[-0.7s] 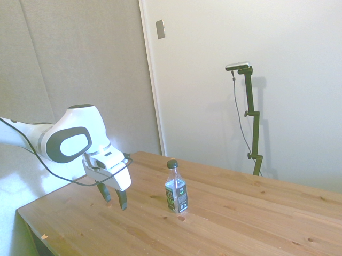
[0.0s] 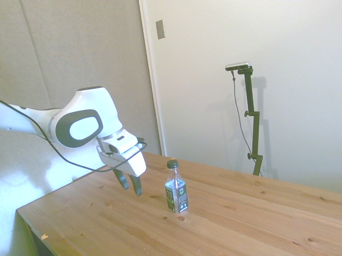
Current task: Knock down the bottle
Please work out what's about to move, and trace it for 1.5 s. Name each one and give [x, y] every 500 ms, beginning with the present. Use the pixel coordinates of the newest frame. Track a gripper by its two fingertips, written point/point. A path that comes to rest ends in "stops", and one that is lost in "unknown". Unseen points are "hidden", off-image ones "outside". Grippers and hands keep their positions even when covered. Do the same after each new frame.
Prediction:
gripper: [138, 193]/[125, 187] [154, 183]/[148, 180] [163, 176]/[162, 175] [176, 164]/[176, 164]

